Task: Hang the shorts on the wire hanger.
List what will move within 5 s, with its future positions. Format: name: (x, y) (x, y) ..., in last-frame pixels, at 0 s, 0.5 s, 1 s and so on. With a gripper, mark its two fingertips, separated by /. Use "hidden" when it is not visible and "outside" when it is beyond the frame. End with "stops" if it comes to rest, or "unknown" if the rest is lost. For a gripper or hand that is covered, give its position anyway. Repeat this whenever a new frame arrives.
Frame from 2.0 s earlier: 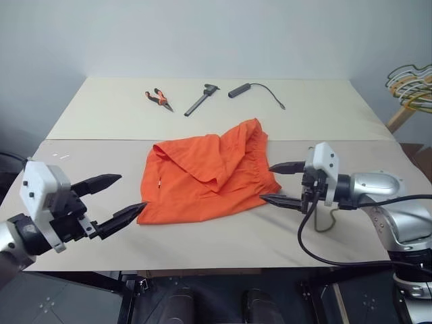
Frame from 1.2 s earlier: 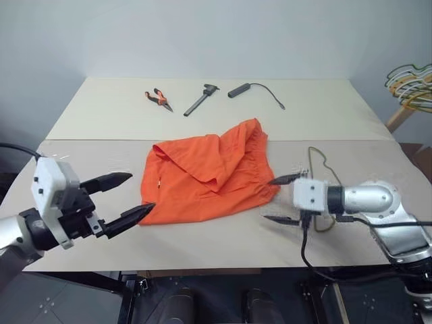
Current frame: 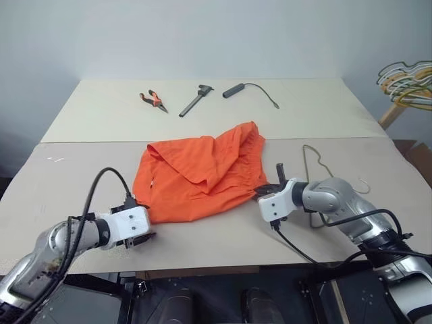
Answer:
orange shorts: (200, 176) (200, 172) (190, 120) (195, 116) (190, 186) (197, 211) (197, 213) (197, 213) (196, 214) (188, 218) (180, 220)
green wire hanger: (325, 186) (321, 184) (317, 181) (302, 177) (297, 180) (299, 180) (301, 180) (295, 155) (286, 124) (251, 140) (239, 142)
left gripper: (148, 207)/(156, 233) (144, 207)/(146, 211) (136, 75)/(138, 79) (157, 155)/(159, 158) (134, 253)/(136, 257) (151, 283)/(144, 303) (166, 182)/(173, 219) (171, 165)/(183, 198) (174, 148)/(186, 180) (183, 144)/(195, 171) (192, 147)/(203, 171)
right gripper: (254, 189)/(253, 196) (253, 191)/(255, 194) (240, 92)/(240, 97) (257, 128)/(257, 132) (249, 196)/(250, 199) (267, 221)/(269, 234) (320, 189)/(304, 201) (315, 175)/(308, 181) (315, 147)/(313, 152) (287, 144)/(286, 148) (279, 143)/(278, 147)

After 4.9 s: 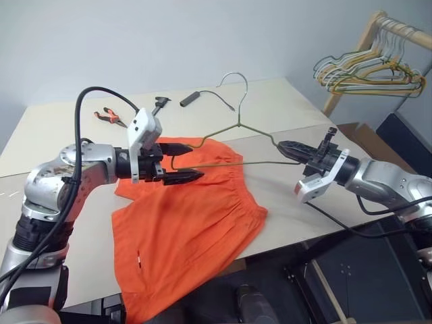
orange shorts: (182, 219) (173, 223) (171, 225) (169, 225) (170, 225) (182, 220) (187, 218) (193, 214) (202, 210) (209, 206) (210, 206)
green wire hanger: (238, 142) (243, 144) (236, 145) (233, 143) (227, 159) (228, 167) (229, 169) (249, 173) (281, 177) (311, 178) (308, 183)
left gripper: (194, 149)/(205, 173) (186, 137)/(196, 159) (194, 166)/(198, 173) (196, 170)/(198, 174) (187, 182)/(189, 185) (185, 186)/(187, 190) (185, 187)/(187, 191) (185, 184)/(187, 195) (184, 176)/(187, 198) (183, 170)/(186, 202) (182, 171)/(185, 204)
right gripper: (278, 143)/(277, 147) (283, 144)/(281, 148) (278, 143)/(276, 146) (274, 144)/(272, 156) (286, 150)/(280, 180) (277, 165)/(273, 193) (264, 185)/(262, 194) (276, 197)/(274, 200) (298, 206)/(296, 209) (319, 213)/(317, 215) (314, 214)/(312, 216)

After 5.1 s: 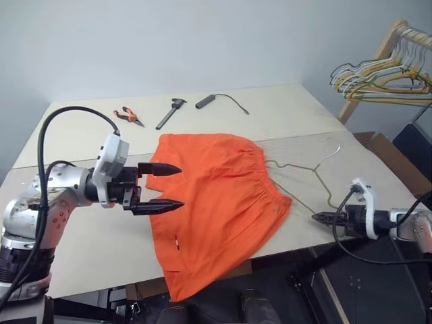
orange shorts: (211, 206) (207, 211) (212, 208) (198, 224) (189, 227) (195, 222) (198, 221) (200, 220) stops
green wire hanger: (307, 184) (297, 206) (299, 191) (280, 207) (274, 208) (282, 205) (294, 207) (312, 209) (330, 212) (324, 201) (324, 198)
left gripper: (182, 171)/(185, 204) (181, 178)/(183, 212) (182, 178)/(183, 213) (181, 181)/(182, 217) (182, 182)/(184, 218) (184, 183)/(184, 219) (184, 184)/(183, 219) (184, 184)/(183, 221) (183, 185)/(182, 222) (187, 188)/(185, 224) (186, 188)/(185, 225)
right gripper: (313, 215)/(311, 217) (314, 240)/(312, 243) (311, 221)/(309, 223) (300, 242)/(298, 245) (291, 244)/(289, 247) (292, 235)/(290, 237) (304, 238)/(302, 240) (324, 242)/(322, 245) (344, 247)/(342, 249) (333, 232)/(331, 234) (333, 230)/(331, 232)

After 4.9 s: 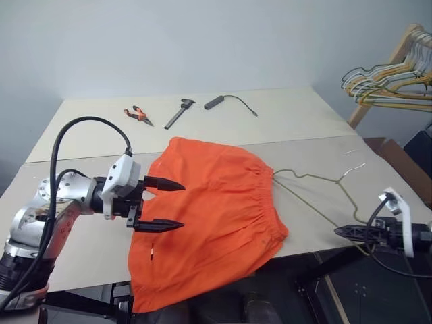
orange shorts: (203, 220) (202, 220) (202, 220) (202, 217) (202, 217) (202, 208) (194, 213) (190, 219) (188, 222) stops
green wire hanger: (327, 198) (310, 198) (289, 192) (283, 178) (271, 173) (258, 144) (216, 151) (206, 157) (202, 161) (201, 153) (196, 149)
left gripper: (186, 188)/(185, 225) (186, 188)/(184, 225) (185, 188)/(184, 224) (184, 188)/(183, 224) (185, 187)/(183, 224) (179, 169)/(179, 205) (164, 129)/(165, 167) (162, 148)/(164, 177) (161, 165)/(164, 178) (163, 171)/(166, 175) (160, 173)/(163, 176)
right gripper: (336, 229)/(334, 231) (321, 232)/(319, 234) (300, 221)/(298, 223) (293, 206)/(291, 208) (282, 201)/(280, 203) (275, 179)/(273, 181) (250, 176)/(248, 178) (244, 179)/(242, 183) (242, 177)/(239, 184) (270, 157)/(260, 179) (291, 176)/(278, 193)

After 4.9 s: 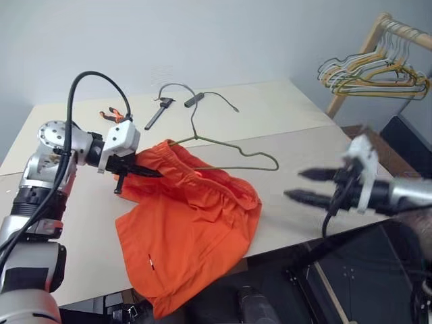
orange shorts: (186, 220) (185, 220) (190, 219) (200, 218) (202, 220) (205, 219) (209, 218) stops
green wire hanger: (196, 149) (194, 149) (189, 154) (186, 168) (196, 177) (198, 176) (200, 174) (201, 174) (203, 174) (205, 174) (209, 177)
left gripper: (161, 173)/(163, 176) (159, 173)/(162, 177) (155, 176)/(158, 180) (151, 184)/(154, 188) (159, 188)/(162, 191) (161, 186)/(164, 190) (163, 184)/(166, 188) (165, 184)/(167, 187) (166, 184)/(169, 187) (168, 184)/(171, 187) (171, 178)/(173, 189)
right gripper: (298, 173)/(283, 192) (264, 187)/(257, 196) (253, 191)/(250, 194) (267, 185)/(265, 187) (260, 183)/(258, 188) (263, 175)/(259, 190) (266, 167)/(260, 192) (269, 166)/(263, 195) (262, 169)/(258, 198) (254, 172)/(254, 200) (253, 185)/(252, 202)

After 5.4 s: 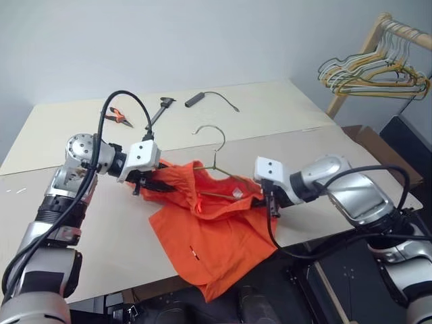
orange shorts: (210, 219) (243, 210) (296, 186) (343, 171) (373, 171) (384, 176) (388, 178) (390, 179) (393, 182) (404, 203) (412, 227)
green wire hanger: (212, 180) (272, 166) (347, 140) (399, 123) hidden hidden hidden hidden hidden hidden hidden
left gripper: (173, 171)/(176, 190) (178, 124)/(183, 155) (198, 84)/(209, 112) (202, 60)/(218, 85) (199, 53)/(216, 76) (197, 52)/(216, 76) (197, 53)/(215, 79) (196, 56)/(215, 83) (188, 83)/(205, 112) (170, 131)/(188, 162) (161, 148)/(178, 178)
right gripper: (252, 198)/(250, 204) (291, 200)/(289, 205) (340, 182)/(338, 186) (386, 156)/(384, 160) (419, 148)/(417, 152) (428, 145)/(426, 150) (426, 135)/(424, 139) (428, 112)/(424, 135) (373, 103)/(363, 135) (281, 124)/(261, 149) (267, 142)/(254, 169)

